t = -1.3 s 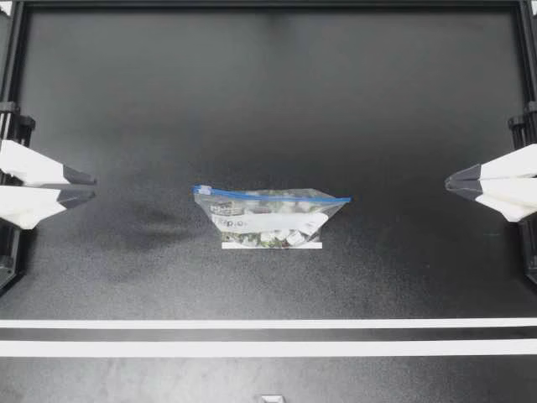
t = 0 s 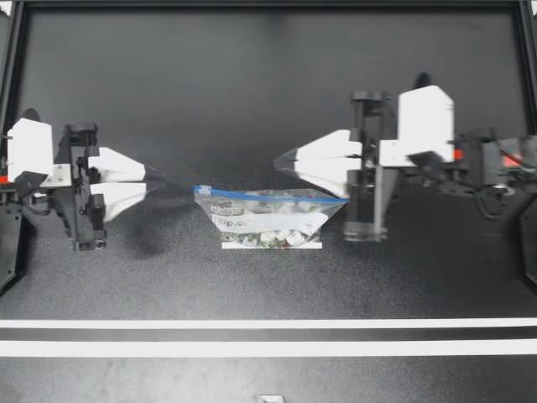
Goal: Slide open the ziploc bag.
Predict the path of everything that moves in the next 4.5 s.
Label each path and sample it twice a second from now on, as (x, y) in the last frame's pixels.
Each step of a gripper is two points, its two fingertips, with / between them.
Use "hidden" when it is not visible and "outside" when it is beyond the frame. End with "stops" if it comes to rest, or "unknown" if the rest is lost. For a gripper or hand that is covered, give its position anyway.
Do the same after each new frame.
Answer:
robot's left gripper: (154, 165)/(157, 183) (189, 179)/(191, 208) (197, 179)/(200, 204) (204, 193)/(204, 193) (204, 194)/(204, 194) (203, 194)/(203, 194) (206, 194)/(206, 194) (205, 193)/(205, 193) (200, 195)/(200, 195) (200, 195)/(200, 195)
robot's right gripper: (286, 165)/(286, 156) (226, 186)/(231, 138) (217, 192)/(222, 145) (216, 218)/(218, 170) (213, 220)/(214, 174) (216, 205)/(217, 184) (232, 195)/(232, 190) (272, 191)/(271, 187) (316, 191)/(315, 187) (359, 185)/(358, 181)

